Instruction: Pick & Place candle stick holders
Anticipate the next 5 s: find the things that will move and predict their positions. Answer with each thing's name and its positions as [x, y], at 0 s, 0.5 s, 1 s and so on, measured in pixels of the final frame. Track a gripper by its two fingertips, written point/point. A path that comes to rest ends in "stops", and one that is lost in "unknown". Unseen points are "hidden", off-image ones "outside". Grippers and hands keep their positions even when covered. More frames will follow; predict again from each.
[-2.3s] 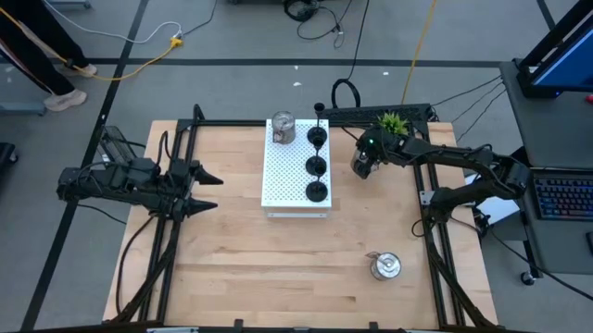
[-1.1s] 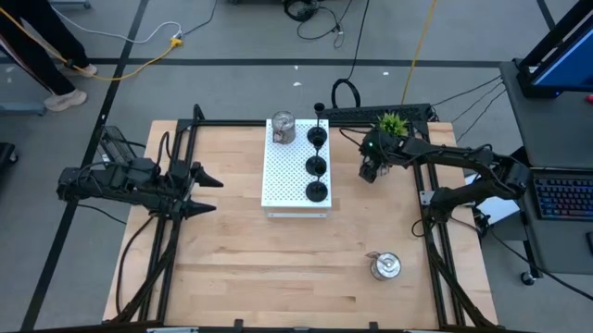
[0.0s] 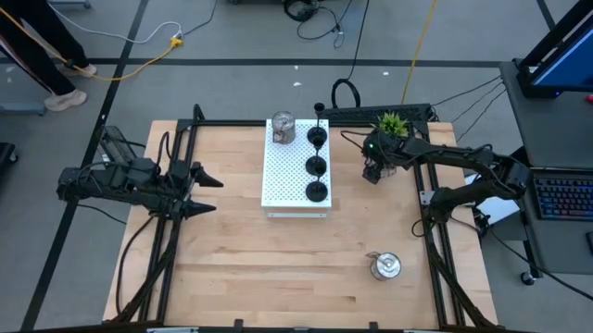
robot's right gripper: [371, 167]/[382, 151] [370, 167]/[380, 149] [374, 163]/[386, 146] [379, 165]/[392, 149] [380, 166]/[394, 151] [381, 166]/[395, 151] [383, 163]/[398, 149] [380, 168]/[393, 153] [374, 175]/[386, 160] [369, 183]/[379, 169] [372, 178]/[383, 162]

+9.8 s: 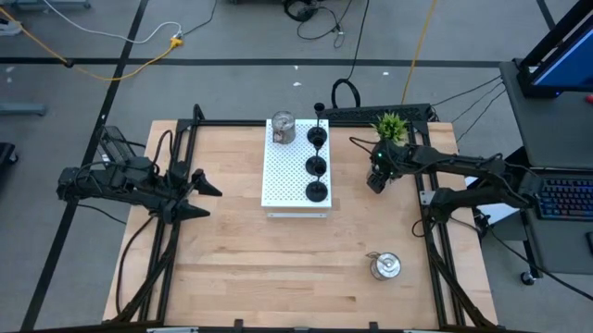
glass candle holder with metal lid: [380, 173] [380, 174] [375, 185] [360, 208] [342, 232] [323, 250] [303, 259] [295, 252] [290, 244] [288, 242] [285, 240]
robot's left gripper: [223, 195]/[211, 214] [224, 190]/[214, 209] [228, 184]/[216, 204] [245, 193]/[227, 213] [259, 220]/[237, 239] [276, 243]/[252, 264] [281, 245]/[266, 267] [286, 230]/[274, 256] [290, 229]/[282, 255] [292, 232]/[287, 254] [291, 230]/[287, 252]
robot's right gripper: [372, 178]/[385, 165] [372, 178]/[384, 165] [373, 188]/[384, 174] [359, 224]/[363, 208] [343, 252]/[342, 233] [323, 260]/[322, 239] [302, 270]/[303, 247] [294, 263]/[299, 241] [290, 254]/[295, 233] [287, 247]/[293, 228] [282, 249]/[287, 231]

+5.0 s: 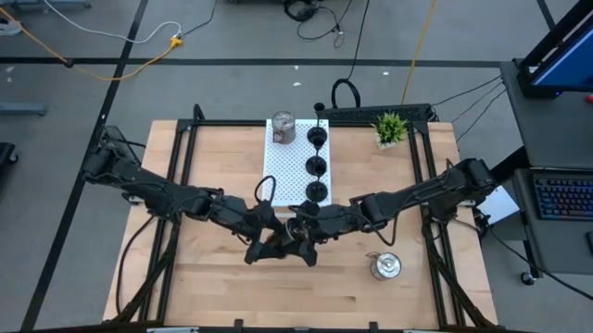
glass candle holder with metal lid: [285, 240] [285, 238] [285, 237] [285, 237] [285, 236] [285, 235] [284, 235] [284, 236] [283, 235] [269, 208] [268, 173]
robot's left gripper: [291, 230]/[287, 252] [291, 231]/[287, 254] [291, 228]/[288, 251] [291, 228]/[289, 250] [295, 232]/[294, 254] [297, 232]/[296, 253] [296, 235]/[295, 253] [296, 236]/[295, 254] [292, 238]/[292, 258] [278, 205]/[285, 226] [272, 167]/[286, 184]
robot's right gripper: [282, 249]/[287, 231] [281, 248]/[286, 230] [280, 248]/[286, 229] [280, 248]/[286, 230] [282, 249]/[287, 231] [280, 246]/[286, 228] [280, 246]/[286, 226] [281, 243]/[287, 224] [282, 241]/[287, 221] [297, 234]/[299, 215] [330, 227]/[330, 227]

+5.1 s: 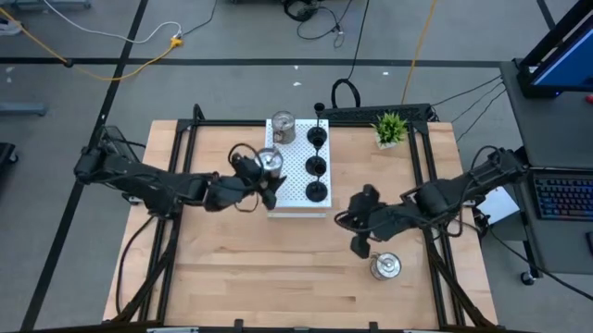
glass candle holder with metal lid: [269, 166] [269, 158] [280, 156] stops
robot's left gripper: [272, 160]/[286, 176] [272, 152]/[287, 164] [283, 150]/[296, 163] [287, 151]/[300, 163] [286, 148]/[300, 160] [288, 149]/[302, 163] [284, 145]/[299, 160] [280, 139]/[295, 155] [272, 148]/[276, 170] [259, 213]/[254, 237] [261, 242]/[258, 266]
robot's right gripper: [338, 223]/[338, 222] [350, 213]/[350, 213] [348, 214]/[348, 214] [346, 211]/[346, 211] [344, 212]/[344, 212] [343, 212]/[343, 212] [343, 214]/[343, 214] [342, 214]/[342, 214] [348, 226]/[348, 226] [388, 238]/[388, 238] [416, 252]/[416, 252]

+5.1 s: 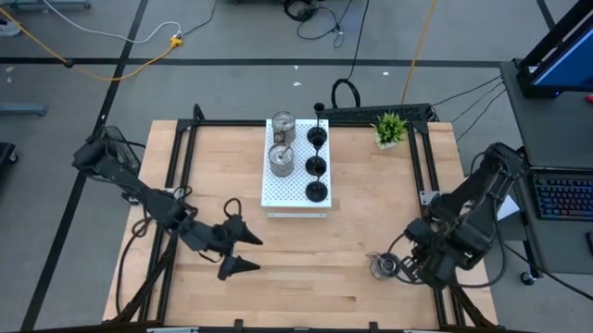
robot's left gripper: [263, 244]/[260, 268] [269, 249]/[267, 272] stops
robot's right gripper: [418, 254]/[418, 254] [413, 267]/[417, 264] [415, 289]/[425, 279] [415, 292]/[424, 281] [410, 289]/[421, 277] [410, 289]/[425, 277] [409, 292]/[427, 277] [395, 275]/[413, 263] [383, 265]/[399, 250] [379, 269]/[393, 253] [382, 274]/[395, 257]

